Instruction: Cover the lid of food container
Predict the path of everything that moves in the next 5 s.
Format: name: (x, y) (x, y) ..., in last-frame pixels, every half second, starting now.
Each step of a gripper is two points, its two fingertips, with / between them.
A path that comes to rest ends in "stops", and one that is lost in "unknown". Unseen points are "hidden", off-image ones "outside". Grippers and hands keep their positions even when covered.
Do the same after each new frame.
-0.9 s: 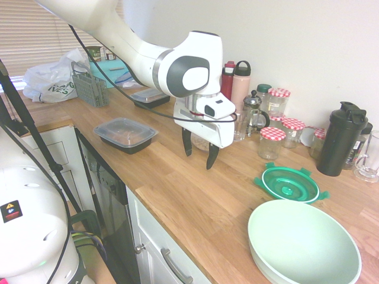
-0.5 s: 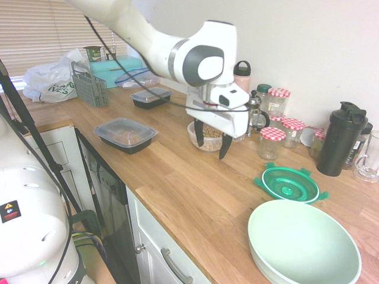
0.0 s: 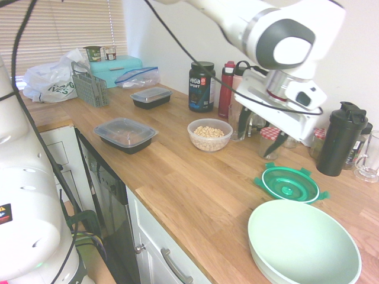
green container lid: (290, 185) (290, 185) (290, 185) (289, 184) (284, 182) (280, 180) (276, 178) (275, 165) (276, 128) (274, 120) (257, 120)
robot gripper: (239, 138)/(264, 156) (288, 163)/(312, 191) (295, 174)/(314, 202) (293, 178)/(308, 206) (280, 174)/(293, 201) (277, 180)/(286, 199) (277, 186)/(283, 198) (280, 173)/(283, 181) (288, 125)/(293, 133) (284, 111)/(291, 115) (259, 105)/(268, 107)

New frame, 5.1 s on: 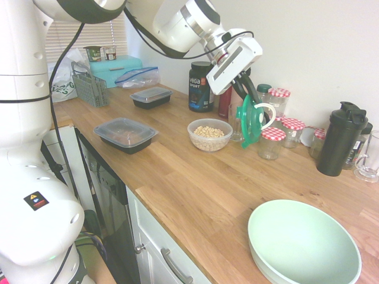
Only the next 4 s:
green container lid: (250, 121) (230, 105) (222, 106) (218, 112) (214, 117) (211, 118) (208, 119) (206, 122) (204, 124)
robot gripper: (249, 104)/(259, 105) (220, 88)/(228, 84) (213, 90)/(219, 87) (208, 97)/(215, 94) (205, 103)/(211, 100) (201, 104)/(208, 101) (197, 103)/(205, 100) (191, 103)/(203, 99) (186, 103)/(201, 98)

